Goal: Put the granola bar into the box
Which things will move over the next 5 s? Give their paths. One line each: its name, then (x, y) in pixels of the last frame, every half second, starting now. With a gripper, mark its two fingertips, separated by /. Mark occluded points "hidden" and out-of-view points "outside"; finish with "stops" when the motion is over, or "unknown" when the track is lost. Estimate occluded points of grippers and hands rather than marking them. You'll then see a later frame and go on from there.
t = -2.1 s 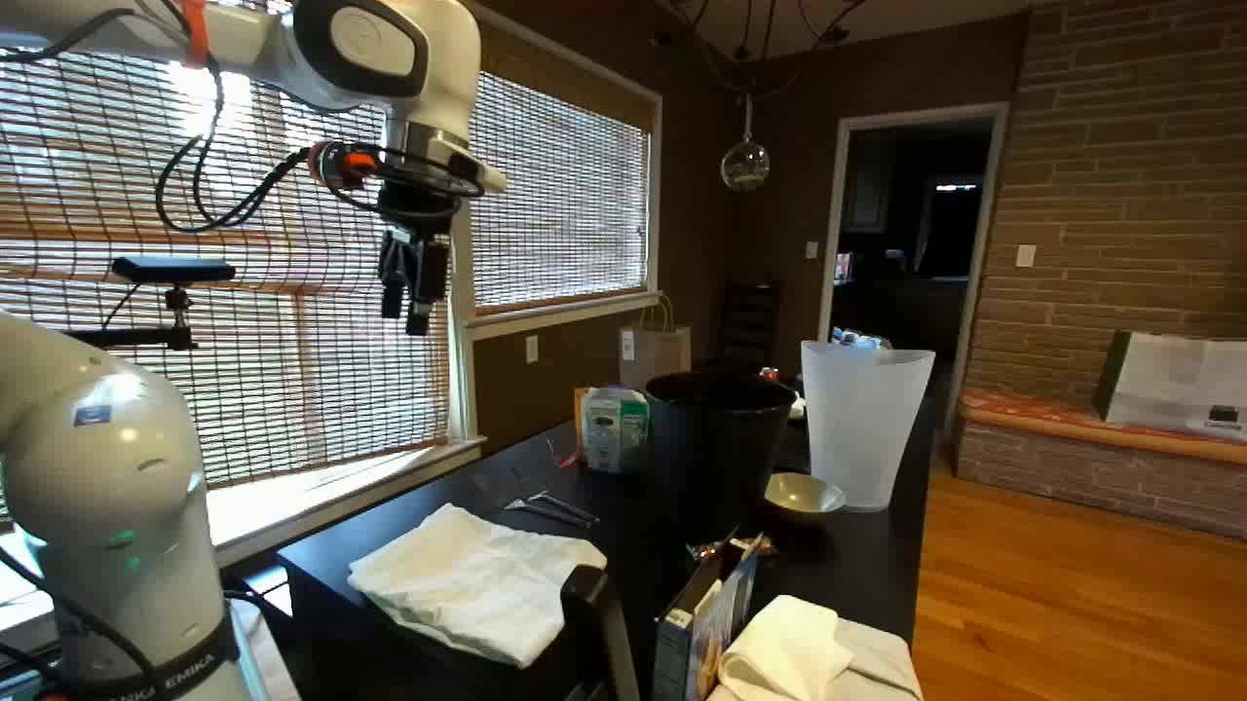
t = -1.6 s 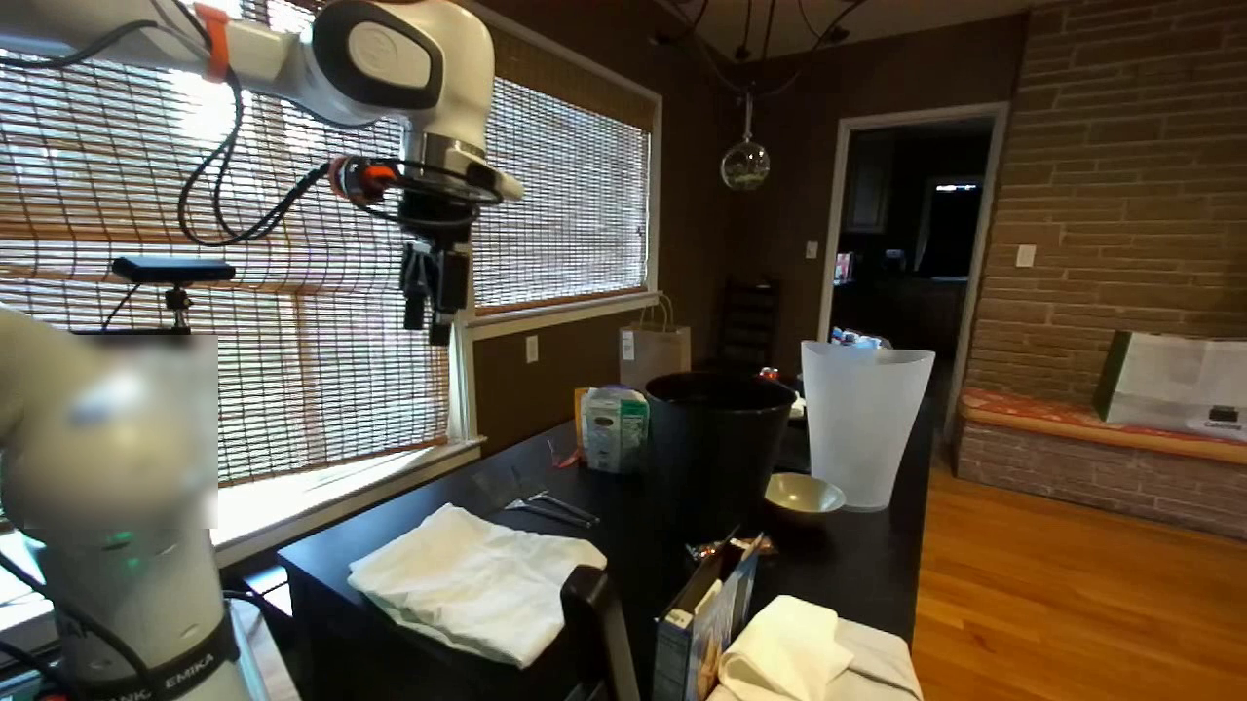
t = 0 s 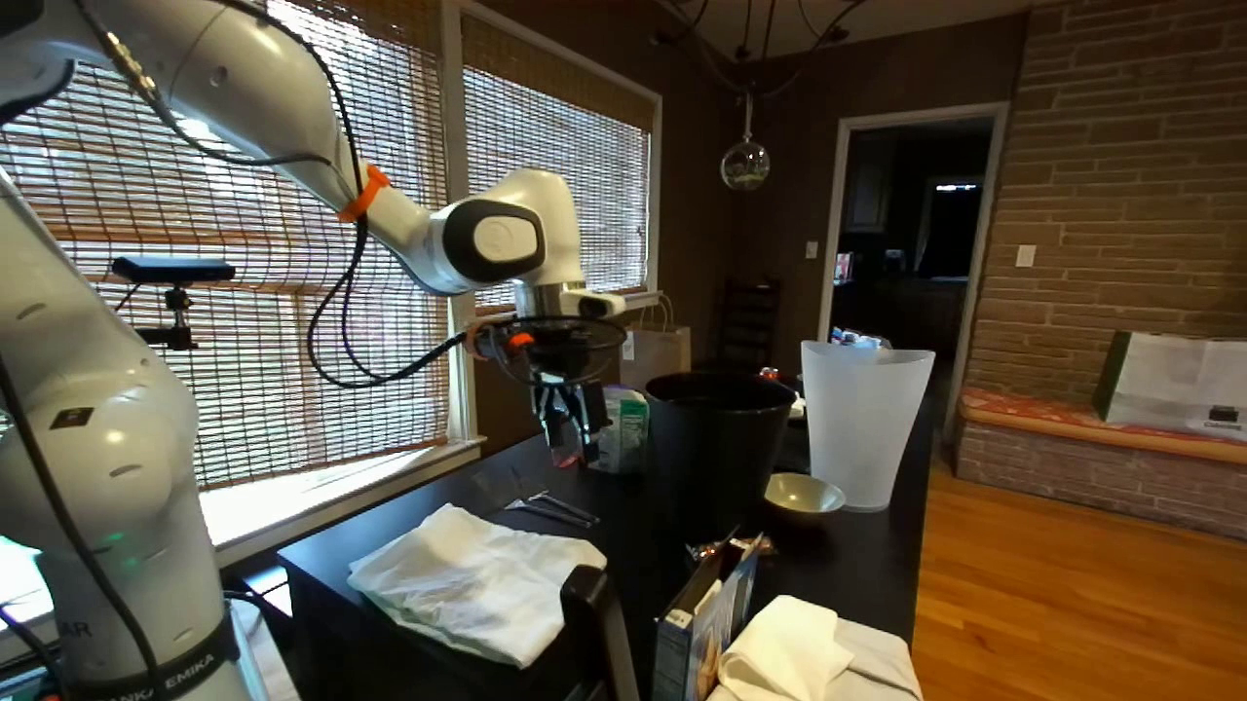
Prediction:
blue wrapped granola bar: hidden hidden hidden hidden hidden hidden hidden hidden (672, 592) (675, 567) (680, 533)
gripper: (593, 459)/(561, 447) (610, 508)/(581, 490) (628, 564)/(600, 543) (646, 589)/(619, 566) (663, 602)/(638, 578) (669, 613)/(645, 587) (671, 622)/(654, 602) (671, 613)/(666, 607) (658, 614)/(658, 613) (660, 588)/(659, 588) (676, 527)/(675, 527)

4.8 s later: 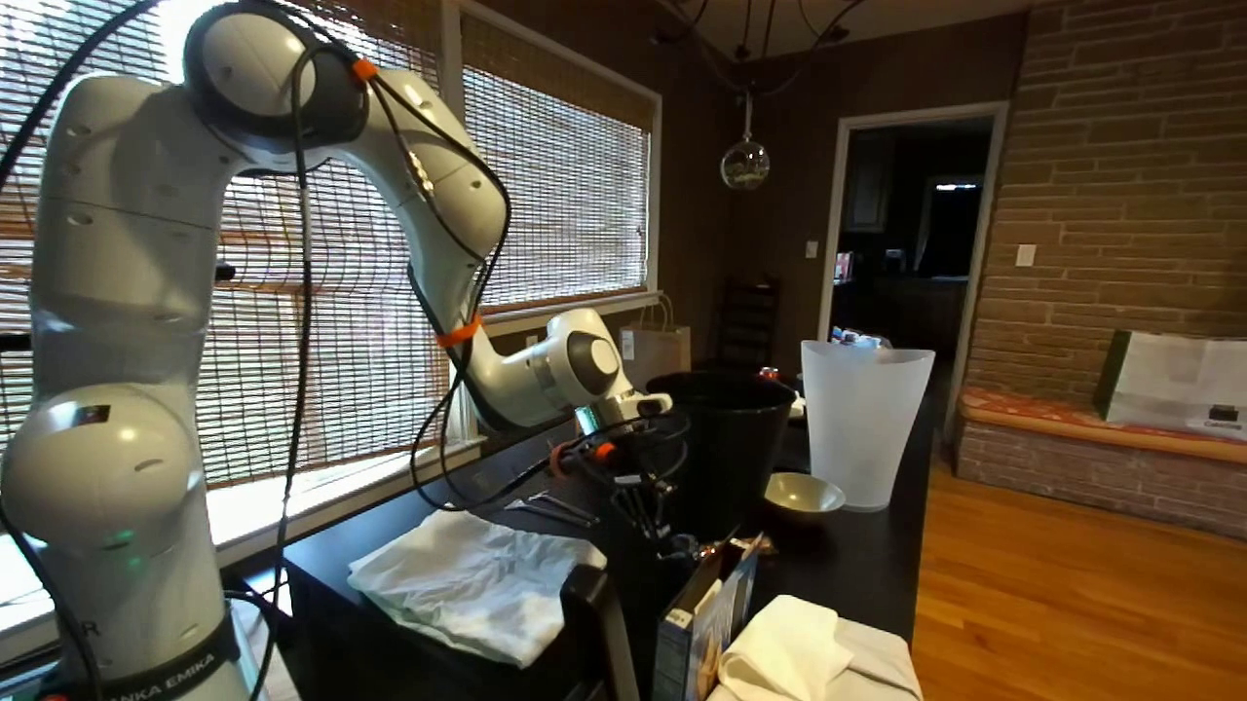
blue wrapped granola bar: (678, 547) (684, 512) (691, 491) (700, 475) (715, 462) (692, 484) (656, 517) (610, 550) (587, 570) (585, 585) hidden
gripper: (668, 551)/(667, 551) (683, 502)/(682, 502) (686, 495)/(685, 495) (699, 468)/(697, 469) (721, 447)/(720, 448) (732, 447)/(731, 449) (665, 498)/(664, 499) (595, 550)/(594, 550) (588, 585)/(580, 585) (599, 584)/(573, 578) (616, 598)/(582, 584)

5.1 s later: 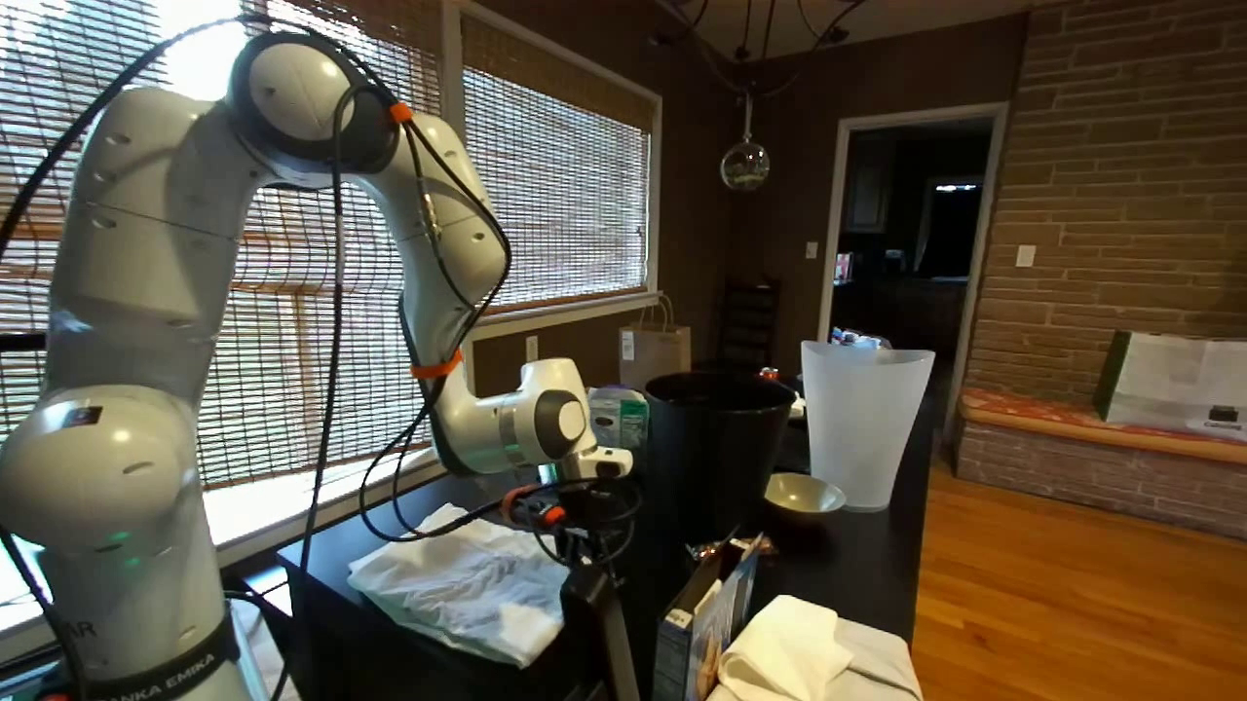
gripper: (619, 600)/(584, 585) (626, 614)/(602, 602) (628, 618)/(599, 600) (615, 614)/(602, 605) (615, 616)/(613, 615) (627, 619)/(605, 607) (625, 624)/(593, 608) (613, 624)/(600, 617) (612, 628)/(597, 620) (604, 625)/(604, 625) (621, 580)/(620, 580)

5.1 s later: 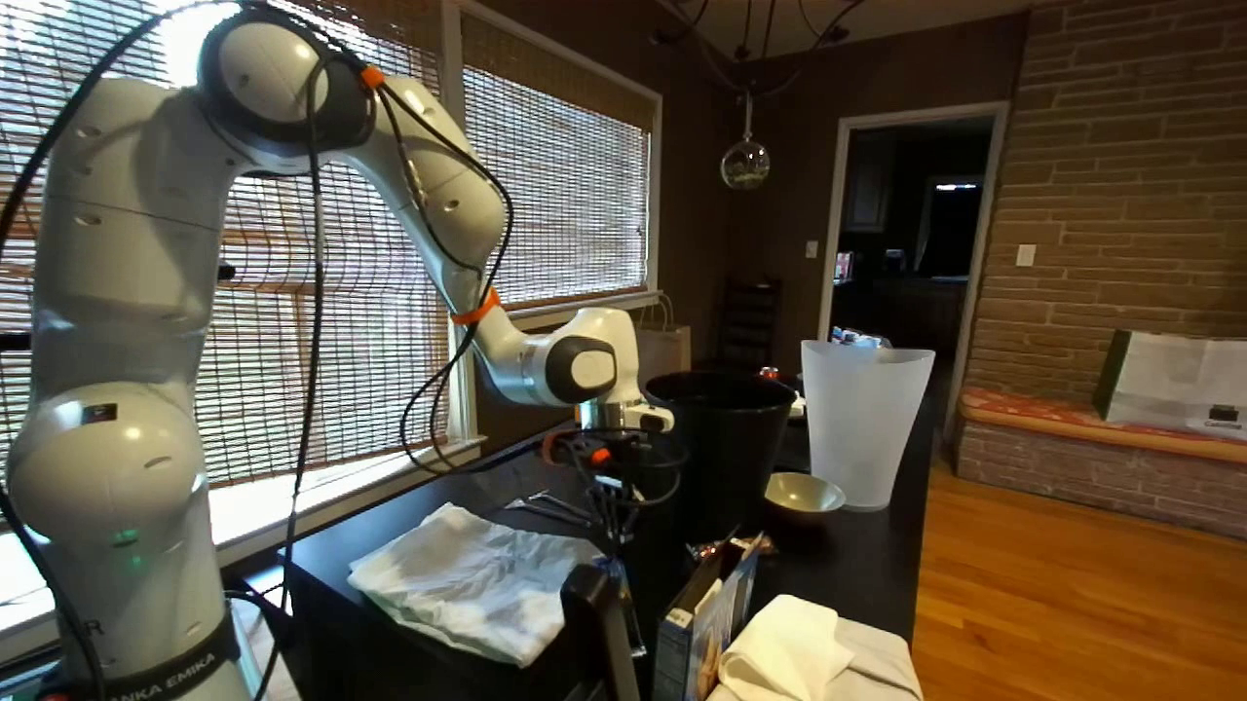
blue wrapped granola bar: (620, 609) (634, 535) (631, 509) (632, 491) (647, 479) (665, 487) (676, 504) (683, 515) (684, 524) stops
gripper: (624, 555)/(624, 555) (637, 483)/(636, 483) (642, 468)/(642, 468) (633, 437)/(633, 436) (649, 429)/(649, 428) (667, 432)/(667, 431) (681, 453)/(680, 453) (692, 461)/(692, 461) (690, 470)/(689, 469) (690, 468)/(689, 468) (687, 478)/(687, 478)

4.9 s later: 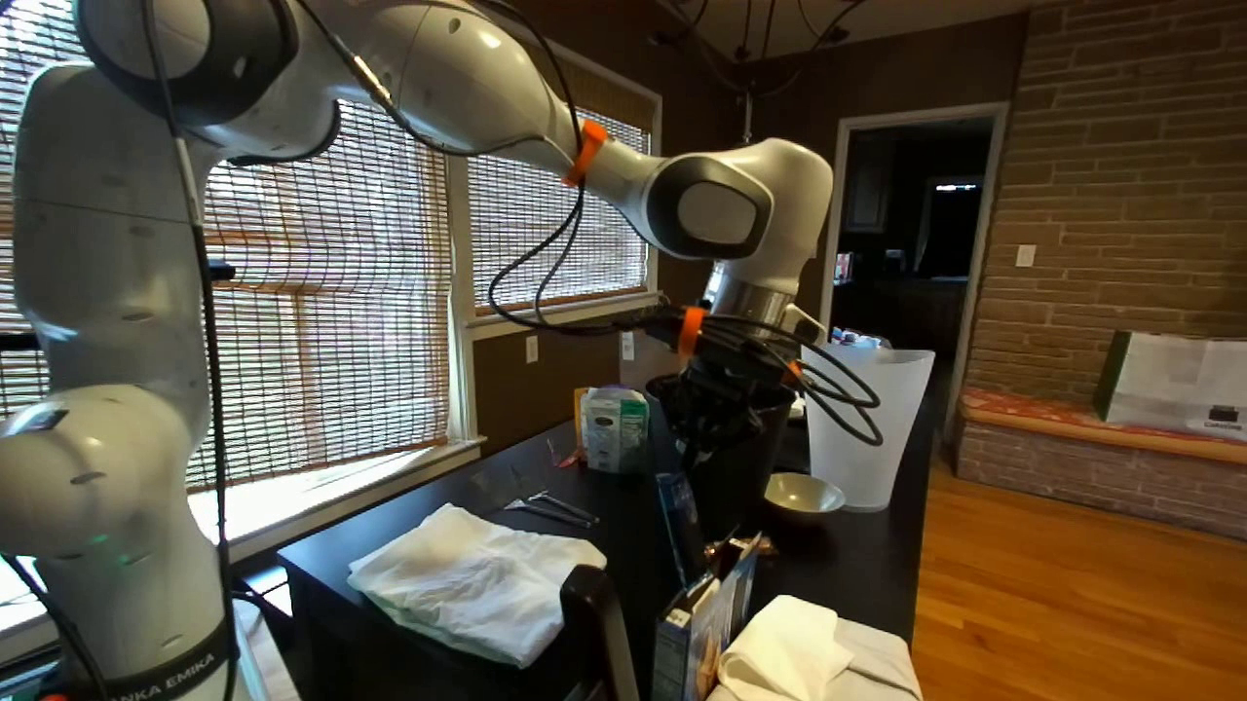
blue wrapped granola bar: (684, 532) (686, 537) (683, 535) (683, 535) (681, 533) (681, 531) (685, 538) (687, 547) (690, 557) (690, 566) (690, 571)
gripper: (688, 476)/(687, 476) (687, 485)/(687, 485) (681, 477)/(681, 477) (679, 478)/(679, 478) (678, 479)/(677, 479) (680, 474)/(680, 473) (686, 480)/(685, 480) (689, 489)/(688, 488) (692, 501)/(691, 500) (690, 509)/(690, 509) (690, 516)/(690, 516)

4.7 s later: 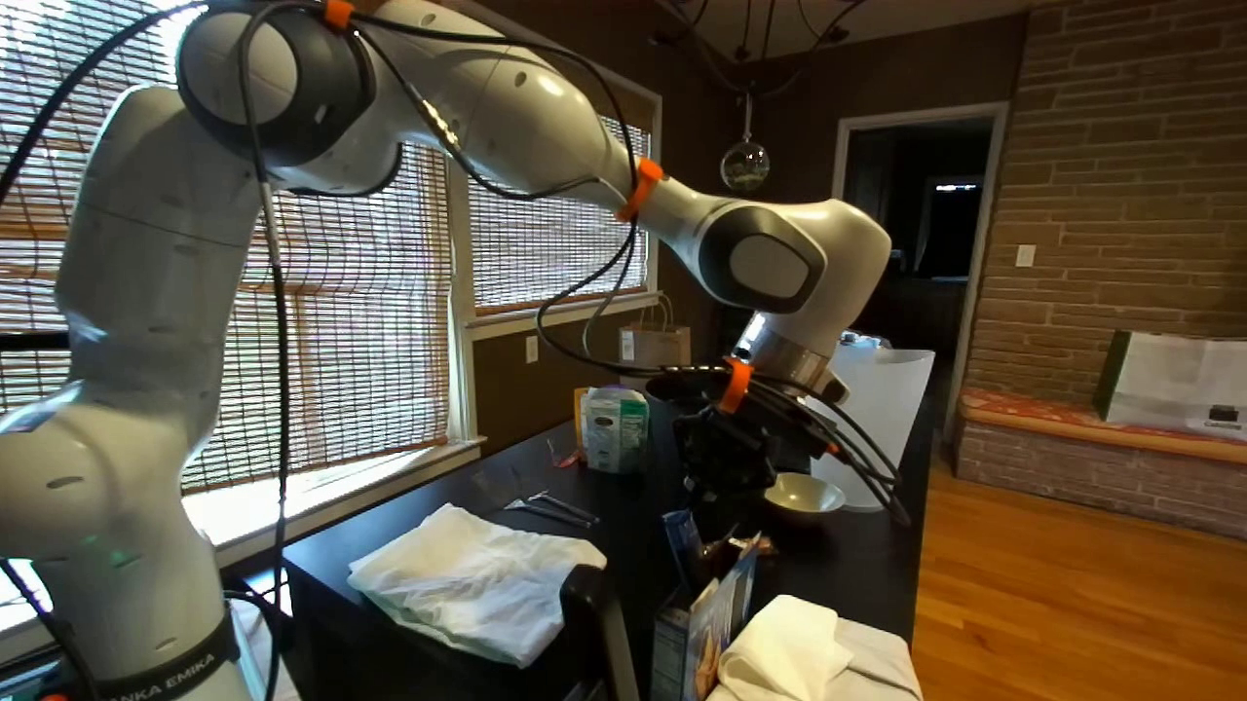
blue wrapped granola bar: (690, 569) (690, 572) (697, 582) (701, 589) (699, 596) (696, 607) (699, 613) (698, 621) (696, 630) hidden hidden
gripper: (690, 513)/(689, 512) (690, 517)/(690, 517) (694, 527)/(693, 527) (712, 532)/(712, 532) (709, 541)/(709, 541) (707, 554)/(707, 554) (715, 563)/(715, 563) (709, 569)/(708, 568) (703, 575)/(699, 573) (722, 582)/(683, 559) (712, 578)/(690, 564)

